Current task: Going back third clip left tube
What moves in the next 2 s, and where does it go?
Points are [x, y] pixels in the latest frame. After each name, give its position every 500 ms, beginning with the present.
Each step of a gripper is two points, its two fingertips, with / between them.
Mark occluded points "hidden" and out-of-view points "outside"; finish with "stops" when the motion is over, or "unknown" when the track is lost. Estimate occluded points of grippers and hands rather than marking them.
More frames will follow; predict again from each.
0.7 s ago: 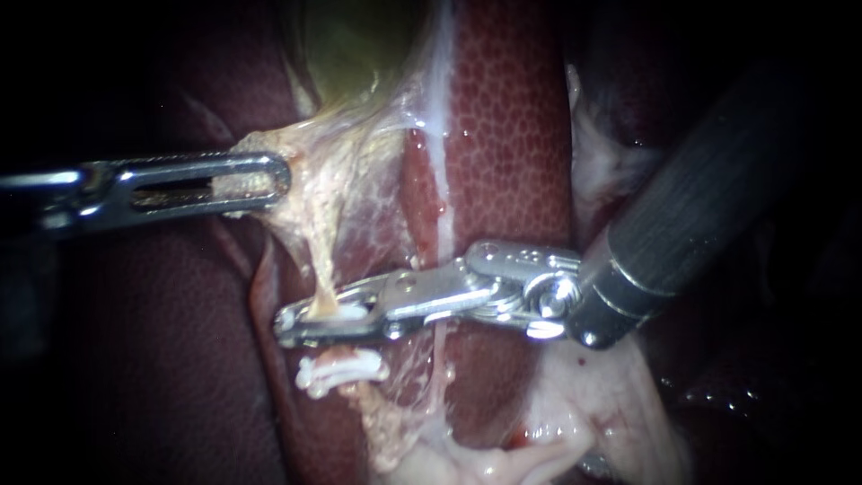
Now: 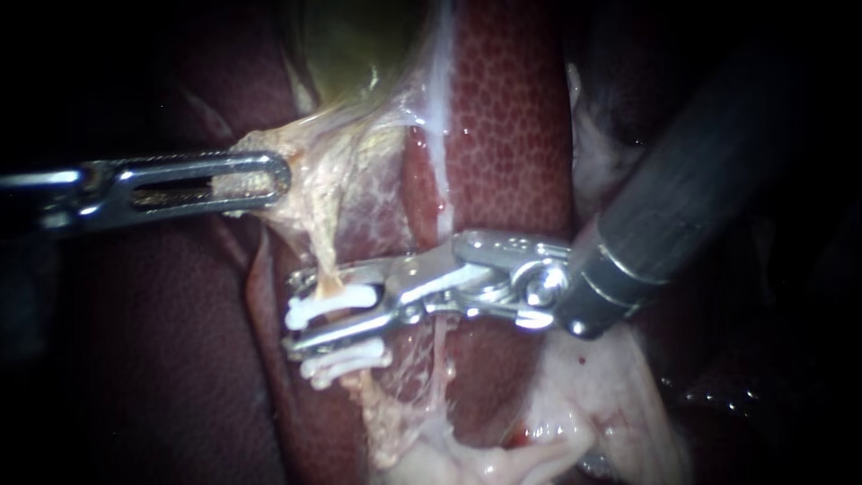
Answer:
white surgical clip: [331, 303] [330, 304] [338, 304] [363, 303] [382, 302]
pair of white surgical clips: [346, 362] [347, 363] [355, 364] [372, 363] [387, 362]
green gallbladder with pale duct: [342, 139] [342, 140] [347, 141] [359, 144] [369, 145]
left gripper: [290, 174]/[284, 183] [288, 173]/[283, 182] [302, 174]/[296, 183] [338, 178]/[332, 187] [368, 181]/[361, 190]
right gripper: [290, 282]/[287, 348] [391, 255]/[393, 328] [463, 237]/[469, 316] [492, 234]/[501, 316] [516, 232]/[527, 315]

